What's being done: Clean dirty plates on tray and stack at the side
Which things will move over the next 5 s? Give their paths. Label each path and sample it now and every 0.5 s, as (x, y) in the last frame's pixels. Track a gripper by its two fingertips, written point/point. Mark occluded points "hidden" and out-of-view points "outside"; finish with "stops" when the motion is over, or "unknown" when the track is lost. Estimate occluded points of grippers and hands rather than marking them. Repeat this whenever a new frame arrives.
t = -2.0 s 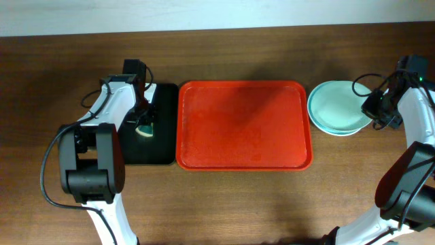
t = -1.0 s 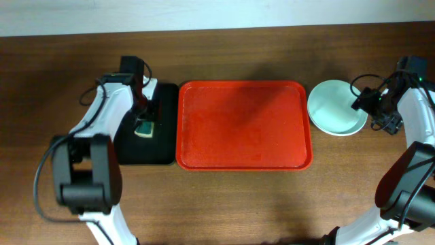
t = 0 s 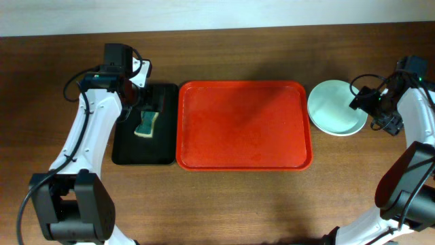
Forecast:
robot's right gripper: (357, 108)/(385, 128) (357, 108)/(385, 128) (357, 108)/(385, 128) (327, 80)/(361, 96) (307, 75)/(345, 86) (346, 94)/(390, 105) (343, 145)/(378, 151) (336, 133)/(367, 135) (316, 142)/(346, 149) stops

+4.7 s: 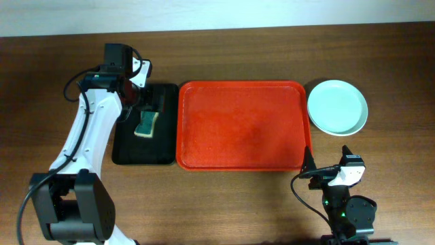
robot's left gripper: (131, 99)/(163, 102) (131, 99)/(163, 102) (131, 99)/(163, 102) (127, 94)/(161, 97) (100, 78)/(143, 83) (87, 95)/(135, 102) (109, 158)/(150, 164) (88, 154)/(138, 159) (92, 145)/(142, 152) (117, 146)/(157, 152) (112, 155)/(150, 156)

